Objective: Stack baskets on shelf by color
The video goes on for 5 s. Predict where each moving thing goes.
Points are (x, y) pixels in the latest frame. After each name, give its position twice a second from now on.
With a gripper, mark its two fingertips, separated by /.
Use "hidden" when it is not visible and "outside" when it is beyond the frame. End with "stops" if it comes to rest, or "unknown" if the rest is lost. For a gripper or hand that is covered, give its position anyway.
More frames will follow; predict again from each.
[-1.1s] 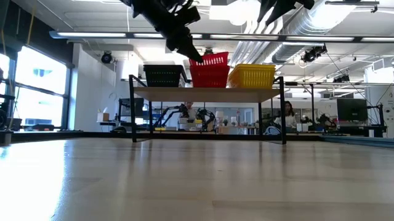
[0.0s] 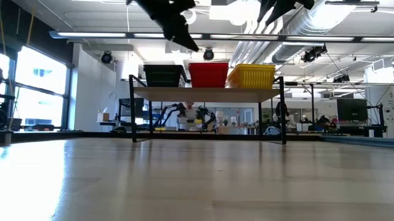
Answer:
left gripper: (196, 52)/(199, 50) (156, 19)/(158, 11) (121, 28)/(118, 18) (115, 47)/(113, 37) (109, 65)/(107, 57) (106, 78)/(104, 69) stops
right gripper: (267, 25)/(259, 22) (263, 24)/(256, 20) (259, 37)/(251, 33) (281, 32)/(277, 25) (303, 26)/(302, 17) (313, 33)/(315, 23) (302, 59)/(305, 52) stops

